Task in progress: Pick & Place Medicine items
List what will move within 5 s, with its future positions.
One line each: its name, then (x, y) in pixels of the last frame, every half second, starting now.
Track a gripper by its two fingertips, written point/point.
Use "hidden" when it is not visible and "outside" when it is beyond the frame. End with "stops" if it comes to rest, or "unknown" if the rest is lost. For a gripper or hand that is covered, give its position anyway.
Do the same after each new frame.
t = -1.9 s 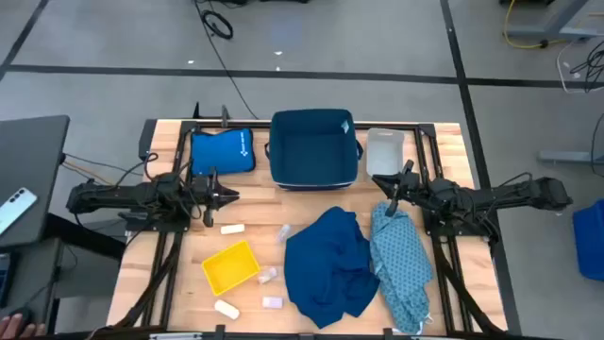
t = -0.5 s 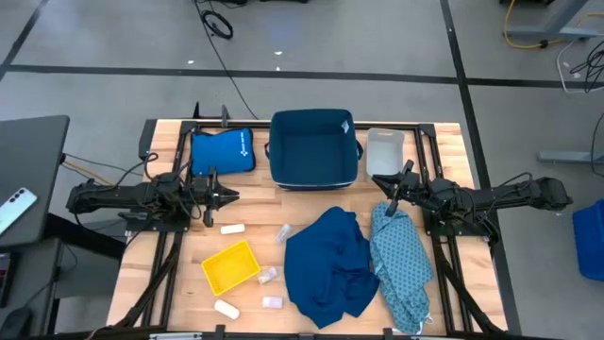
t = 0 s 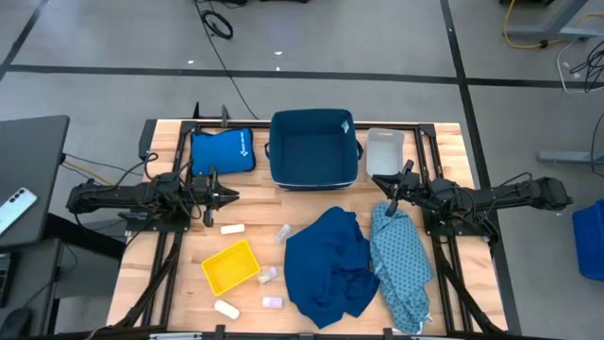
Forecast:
robot's left gripper: (241, 194)/(240, 198) (241, 194)/(240, 198) (241, 194)/(240, 198) (240, 199)/(240, 202) (240, 192)/(240, 196) (240, 185)/(240, 197) (237, 183)/(240, 196) (232, 186)/(235, 198) (221, 186)/(226, 197) (217, 189)/(223, 199) (218, 195)/(223, 205)
robot's right gripper: (372, 178)/(373, 175) (372, 178)/(373, 175) (372, 178)/(373, 175) (371, 178)/(373, 176) (367, 193)/(368, 190) (352, 201)/(354, 188) (349, 212)/(349, 200) (350, 216)/(350, 204) (353, 221)/(351, 209) stops

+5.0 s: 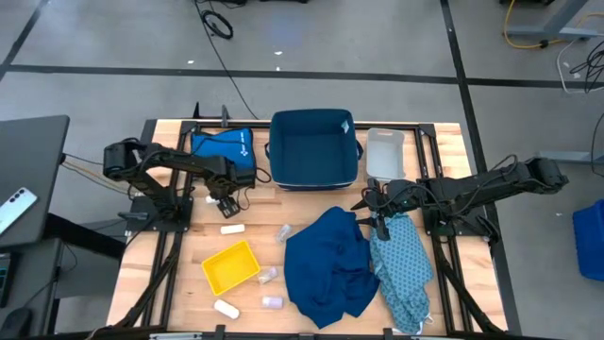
white gauze roll: (218, 198) (219, 203) (223, 209) (240, 210) (242, 224) (240, 240) (239, 257) (236, 256) (232, 257) hidden hidden
robot's left gripper: (218, 195)/(223, 205) (221, 200)/(222, 202) (225, 204)/(226, 207) (247, 207)/(247, 210) (255, 228)/(255, 231) (252, 251)/(251, 254) (245, 258)/(243, 261) (240, 256)/(239, 259) (236, 258)/(235, 261) (235, 259)/(234, 266) (241, 258)/(239, 273)
robot's right gripper: (353, 222)/(351, 209) (353, 222)/(351, 209) (353, 222)/(351, 209) (350, 220)/(348, 208) (345, 213)/(343, 199) (351, 217)/(348, 203) stops

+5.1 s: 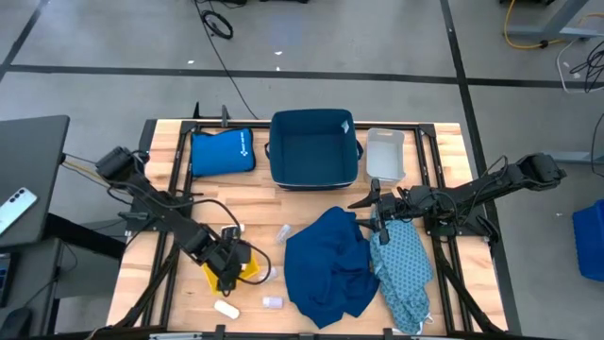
white gauze roll: (232, 229) (232, 229) hidden hidden hidden (243, 224) (242, 239) (241, 258) (239, 269) (236, 269) (233, 269)
robot's left gripper: (244, 254)/(243, 270) (242, 229)/(244, 244) (233, 214)/(236, 228) (229, 224)/(232, 236) (231, 226)/(233, 231) (237, 223)/(238, 226) (252, 231)/(253, 235) (249, 262)/(248, 266) (234, 266)/(234, 269) (228, 265)/(228, 268) (231, 262)/(230, 275)

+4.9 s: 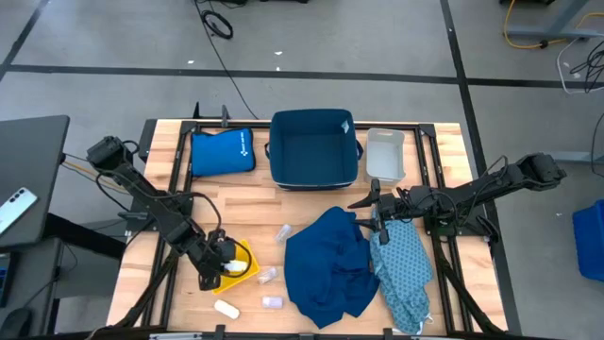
white gauze roll: (226, 309) (226, 309) (226, 309) hidden hidden hidden hidden (242, 310) (243, 329) (243, 289) (235, 276)
robot's left gripper: (229, 264)/(229, 273) (231, 261)/(229, 276) (235, 275)/(232, 290) (241, 287)/(235, 303) (233, 301)/(227, 316) (231, 301)/(227, 314) (235, 309)/(234, 312) (245, 306)/(244, 310) (248, 329)/(246, 332) (248, 290)/(247, 293) (242, 267)/(242, 270)

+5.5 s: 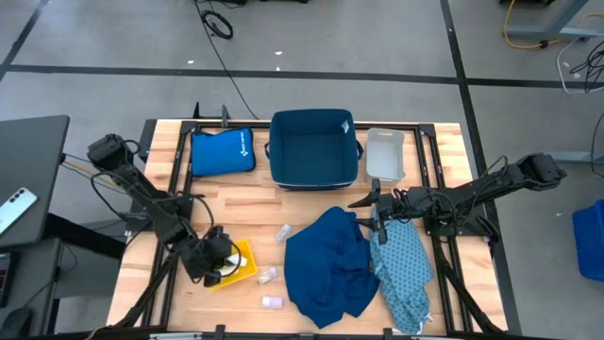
small translucent bottle: (283, 233) (283, 233) (283, 233) (283, 233) (283, 233) (283, 233) hidden hidden (288, 219) (297, 208) (305, 208)
robot's left gripper: (234, 260)/(234, 263) (233, 257)/(232, 271) (249, 239)/(250, 253) (267, 227)/(270, 239) (277, 224)/(280, 236) (284, 226)/(287, 238) (281, 228)/(284, 239) (281, 225)/(283, 233) (281, 213)/(284, 222) (295, 205)/(297, 215) (304, 206)/(306, 216)
robot's right gripper: (349, 220)/(348, 207) (349, 220)/(348, 207) (348, 217)/(347, 203) (347, 226)/(346, 212) (348, 226)/(347, 212) (349, 227)/(348, 212) (349, 227)/(348, 212) (349, 226)/(348, 212) (348, 224)/(348, 210) (343, 215)/(344, 201) (326, 221)/(326, 204)

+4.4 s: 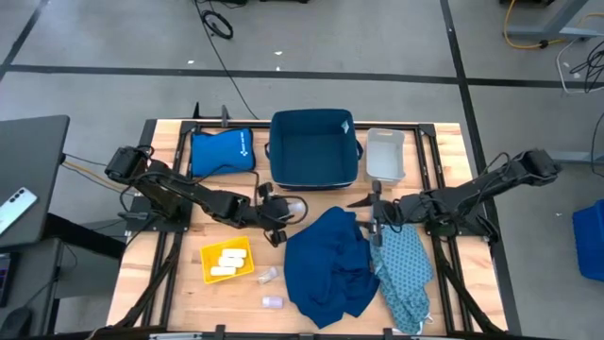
small translucent bottle: (295, 208) (304, 208) (309, 209) (309, 210) (309, 211) (309, 211) (309, 211) (313, 209) (327, 193) (361, 176) hidden
robot's left gripper: (291, 205)/(293, 214) (303, 206)/(305, 216) (305, 205)/(306, 215) (305, 206)/(306, 216) (305, 206)/(307, 216) (305, 206)/(306, 217) (304, 202)/(305, 223) (300, 208)/(301, 227) (296, 210)/(297, 230) (294, 211)/(295, 230) (287, 214)/(288, 233)
robot's right gripper: (346, 219)/(346, 205) (330, 220)/(330, 203) (313, 220)/(313, 202) (312, 219)/(311, 202) (312, 217)/(311, 205) (312, 216)/(311, 206) (312, 216)/(312, 206) (315, 217)/(314, 208) (332, 196)/(333, 187) (369, 164)/(374, 156) (385, 157)/(390, 150)

